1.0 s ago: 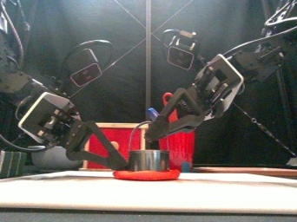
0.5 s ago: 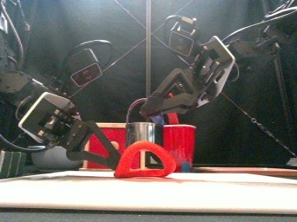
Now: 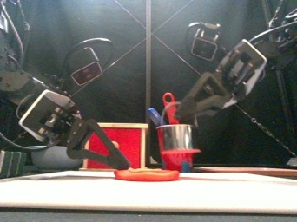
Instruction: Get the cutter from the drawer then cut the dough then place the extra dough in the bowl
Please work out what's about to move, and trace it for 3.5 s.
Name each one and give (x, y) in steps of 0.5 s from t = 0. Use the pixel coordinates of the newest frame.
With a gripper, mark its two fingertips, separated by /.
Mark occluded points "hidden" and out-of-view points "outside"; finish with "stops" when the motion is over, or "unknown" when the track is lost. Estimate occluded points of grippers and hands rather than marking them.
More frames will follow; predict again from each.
metal cutter with handle: (178, 131) (202, 156) (208, 152) (205, 156) stops
red dough ring: (147, 175) (147, 175) (147, 175) (147, 175) (147, 175) (122, 148) (89, 129) (64, 129)
robot's left gripper: (122, 142)/(121, 140) (127, 125)/(126, 120) (136, 145)/(136, 142) (136, 155)/(135, 155) (136, 160)/(136, 160) (114, 114)/(112, 109) (73, 82)/(70, 77) (61, 109)/(59, 107)
robot's right gripper: (191, 119)/(188, 124) (202, 138)/(198, 142) (215, 140)/(205, 148) (208, 92)/(197, 105) (217, 97)/(207, 110) (216, 101)/(206, 113) (214, 102)/(205, 114) (211, 104)/(203, 116)

